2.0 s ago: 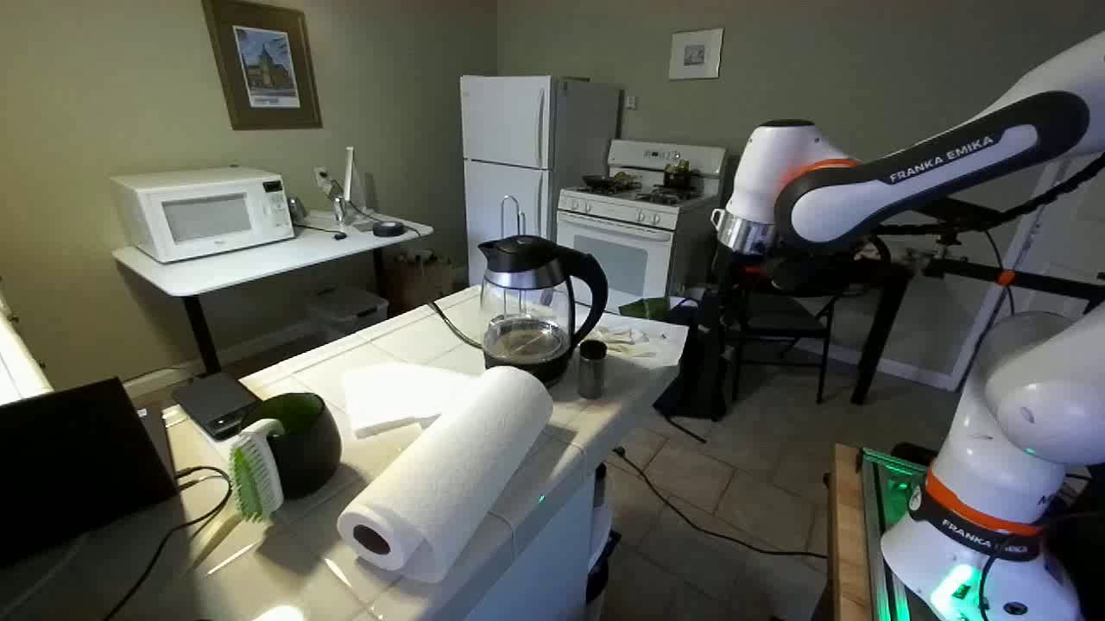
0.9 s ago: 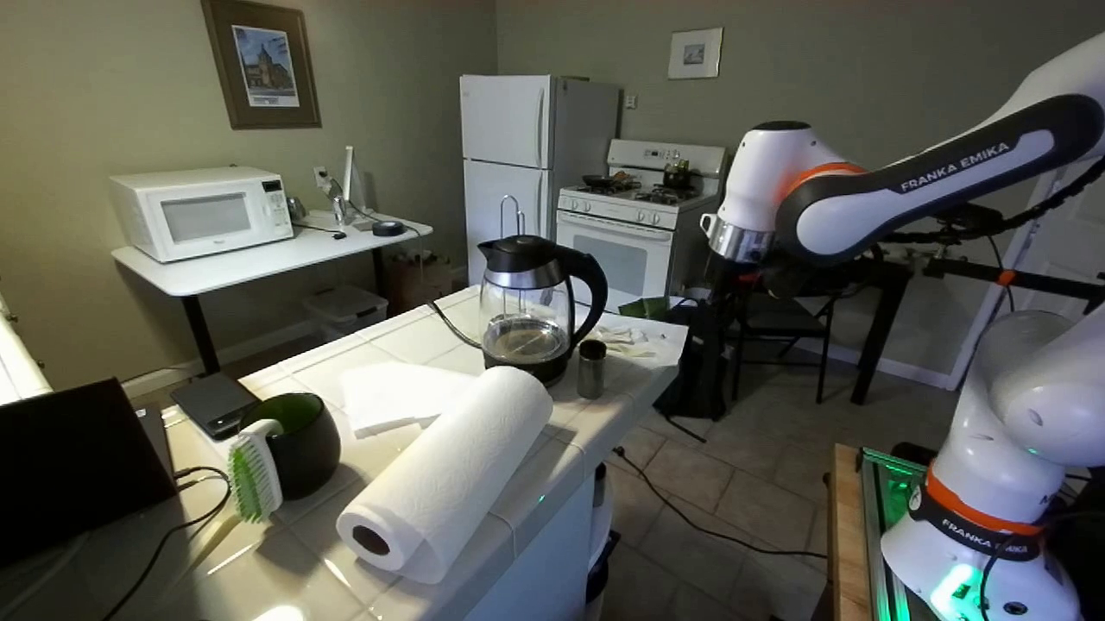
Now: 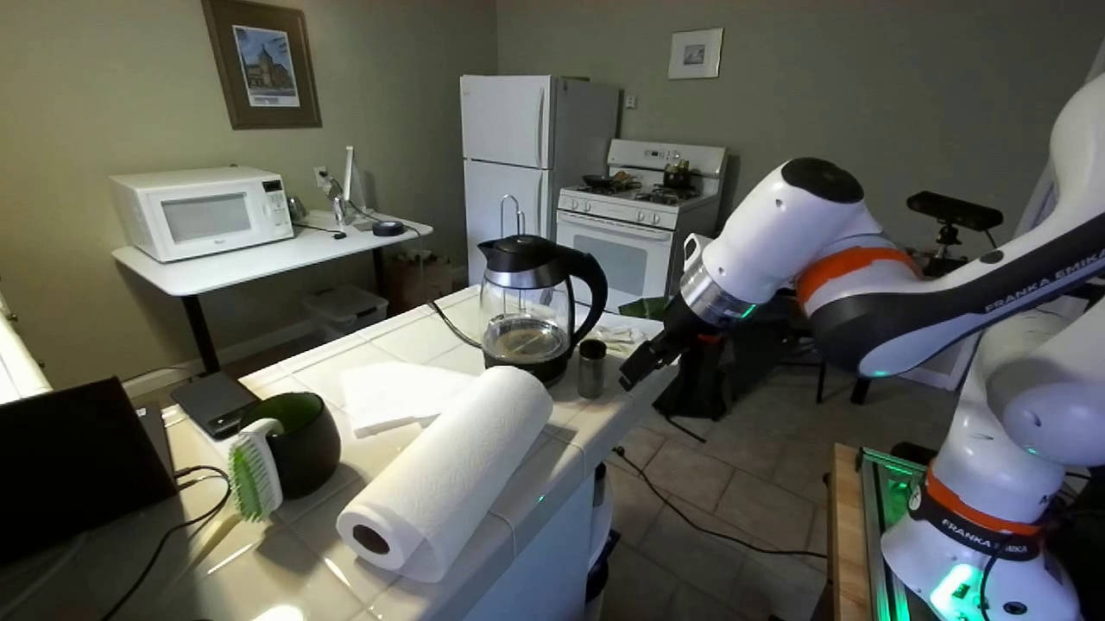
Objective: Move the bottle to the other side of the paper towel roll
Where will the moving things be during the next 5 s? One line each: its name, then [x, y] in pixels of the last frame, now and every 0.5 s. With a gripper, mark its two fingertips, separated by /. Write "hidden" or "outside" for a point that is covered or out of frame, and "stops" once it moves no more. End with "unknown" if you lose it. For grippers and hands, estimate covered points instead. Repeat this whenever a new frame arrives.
spice bottle with black cap: [591, 369] [591, 369] [591, 369] [591, 369] [591, 369] [591, 369] [589, 369] [588, 368] [586, 362] [570, 346] [508, 320]
gripper: [661, 360]/[625, 384] [655, 371]/[620, 399] [654, 372]/[618, 400] [630, 379]/[592, 399] [620, 368]/[582, 385] [605, 367]/[567, 388] [596, 369]/[560, 386] [585, 371]/[565, 379] [588, 362]/[567, 370] [571, 352]/[550, 364] [502, 312]/[479, 327]

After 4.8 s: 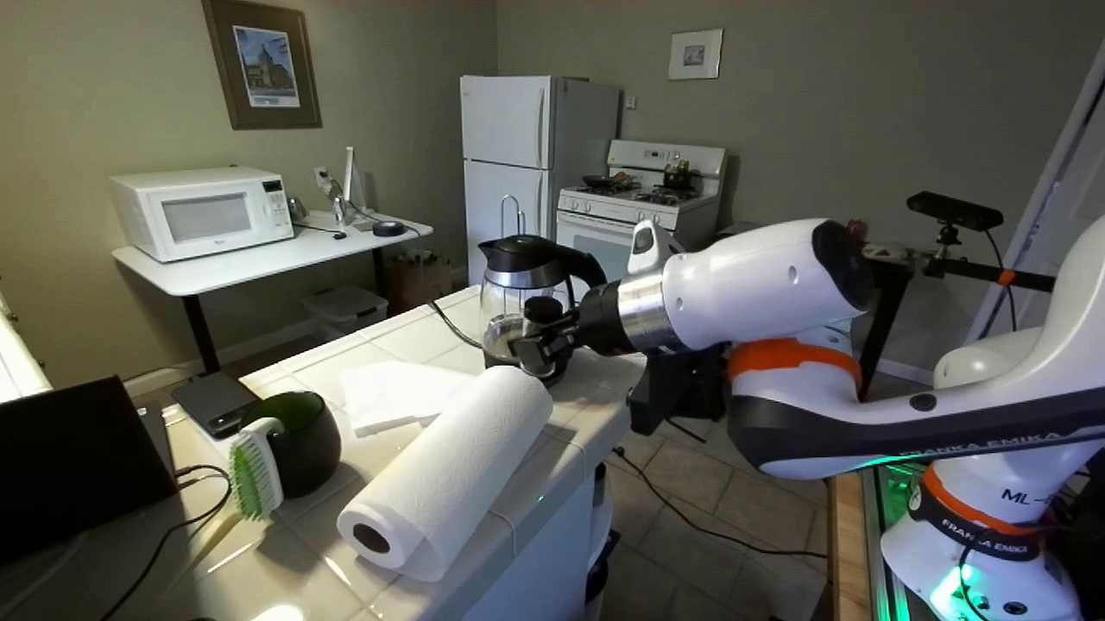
spice bottle with black cap: [542, 335] [458, 299] [396, 295] [383, 331] [385, 351] [379, 356] [374, 362] [376, 369] [384, 377] stops
gripper: [535, 334]/[513, 349] [449, 283]/[423, 297] [389, 295]/[363, 307] [387, 340]/[362, 353] [387, 350]/[363, 363] [384, 355]/[361, 368] [377, 363]/[354, 377] [383, 368]/[359, 381] [391, 379]/[369, 394] [405, 374]/[365, 401] [435, 356]/[390, 388]

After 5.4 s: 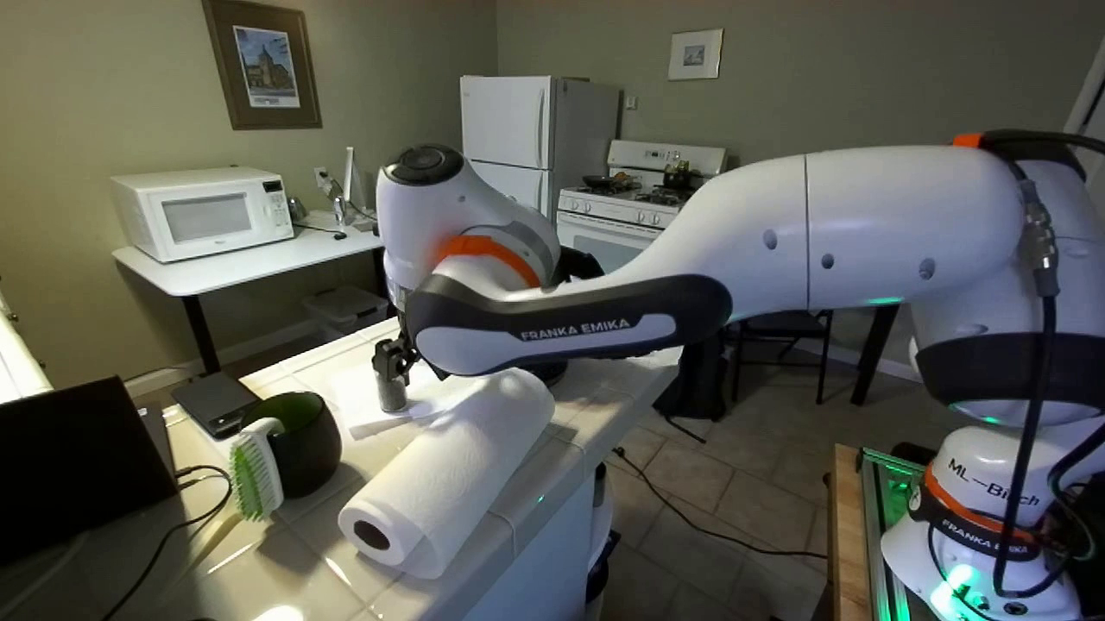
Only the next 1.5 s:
gripper: [456, 346]/[409, 379] [498, 336]/[452, 363] [544, 346]/[503, 366] unknown

